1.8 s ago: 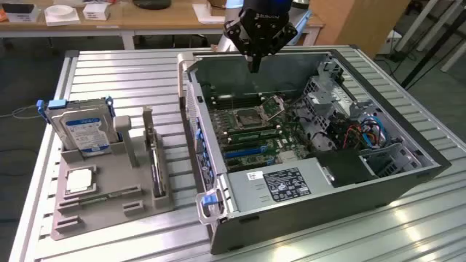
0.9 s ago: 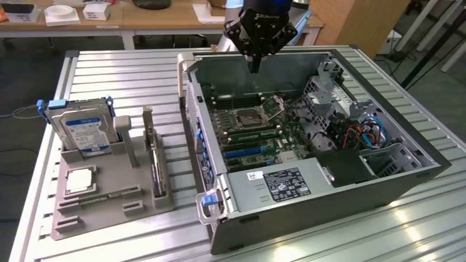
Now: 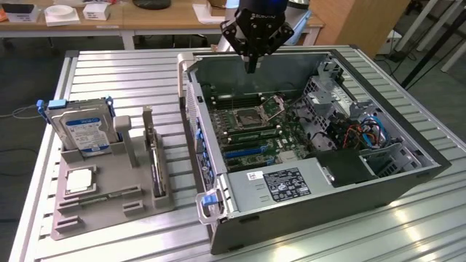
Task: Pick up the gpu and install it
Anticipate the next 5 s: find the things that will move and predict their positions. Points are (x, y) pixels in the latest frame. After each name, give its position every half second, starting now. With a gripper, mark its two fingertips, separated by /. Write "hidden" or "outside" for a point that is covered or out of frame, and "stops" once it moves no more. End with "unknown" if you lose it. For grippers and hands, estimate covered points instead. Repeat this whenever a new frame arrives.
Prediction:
gripper: (250, 73)/(247, 73) (244, 73)/(241, 73) (236, 74)/(233, 74) (229, 76)/(227, 76) (225, 79)/(222, 79) (217, 82)/(215, 82) (209, 85)/(206, 85) (200, 88)/(197, 88) (191, 91)/(188, 91) (180, 94)/(177, 94) (167, 97)/(164, 98)

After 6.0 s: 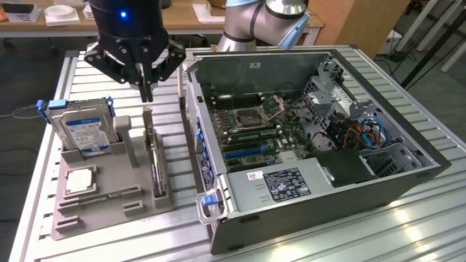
gripper: (150, 101)/(147, 102) (150, 101)/(147, 102) (150, 101)/(147, 102) (150, 104)/(147, 104) (151, 109)/(148, 109) (151, 114)/(148, 114) (151, 120)/(148, 120) (152, 125)/(149, 125) (152, 129)/(149, 129) (151, 133)/(148, 133) (153, 137)/(150, 138)

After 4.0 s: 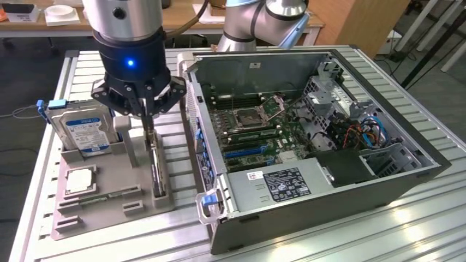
gripper: (152, 129)/(149, 129) (151, 133)/(148, 133) (153, 137)/(150, 138) (155, 139)/(152, 139) (156, 142)/(153, 142) (158, 145)/(155, 145) (160, 147)/(157, 148) stops

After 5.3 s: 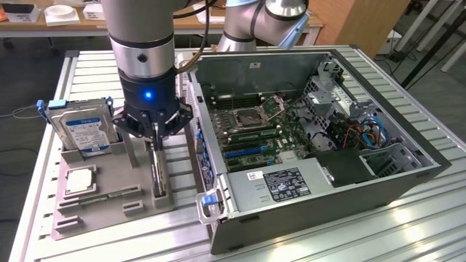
gripper: (161, 149)/(158, 149) (160, 149)/(157, 150) (159, 150)/(156, 151) (158, 151)/(156, 151) (158, 152)/(156, 152) (158, 152)/(156, 152) (158, 152)/(156, 152) (164, 151)/(150, 153) (168, 150)/(145, 153) stops

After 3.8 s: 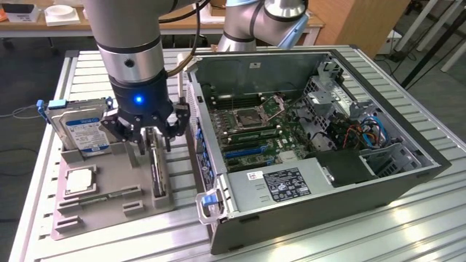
gripper: (167, 150)/(147, 153) (170, 150)/(144, 153) (170, 150)/(144, 153) (170, 151)/(144, 154) (170, 151)/(144, 154) (169, 151)/(144, 155) (167, 153)/(142, 157) (167, 154)/(142, 158) (167, 155)/(143, 160) stops

